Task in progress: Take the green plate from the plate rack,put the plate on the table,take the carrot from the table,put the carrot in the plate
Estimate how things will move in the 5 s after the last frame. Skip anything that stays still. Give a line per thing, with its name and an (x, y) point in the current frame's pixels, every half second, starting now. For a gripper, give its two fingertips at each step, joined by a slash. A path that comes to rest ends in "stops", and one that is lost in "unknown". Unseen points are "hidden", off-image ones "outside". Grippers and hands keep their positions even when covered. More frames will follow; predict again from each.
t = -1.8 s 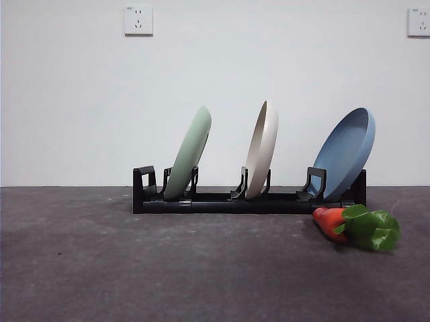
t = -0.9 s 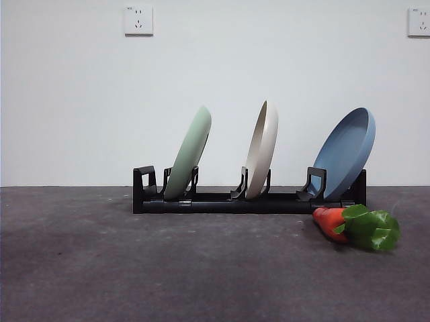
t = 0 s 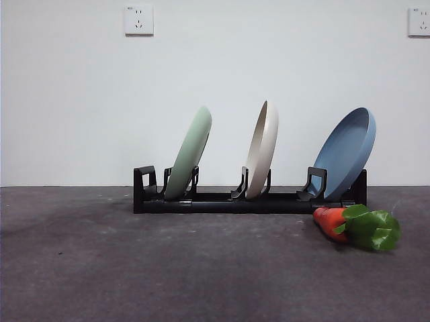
green plate: (188, 153) (188, 153) (188, 153) (188, 153) (187, 149) (179, 105) (161, 46) (190, 141) (220, 226) (230, 241) (230, 241)
left gripper: outside outside (169, 135)/(210, 127) (184, 140)/(206, 138) (197, 134)/(202, 134) (188, 82)/(193, 83) (173, 17)/(177, 19) (204, 133)/(207, 138) (238, 236)/(243, 254) (238, 227)/(244, 255) outside

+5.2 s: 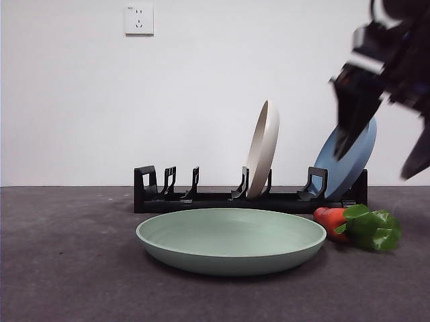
orange carrot with green leaves: (357, 227) (357, 227) (361, 228) (329, 154) (253, 232) stops
right gripper: (337, 160)/(403, 178) (311, 216)/(375, 220) (330, 235)/(363, 227) (302, 156)/(329, 149) (226, 246)/(257, 233) (223, 240)/(260, 229) (233, 122)/(310, 146) (308, 43)/(392, 100) outside outside outside

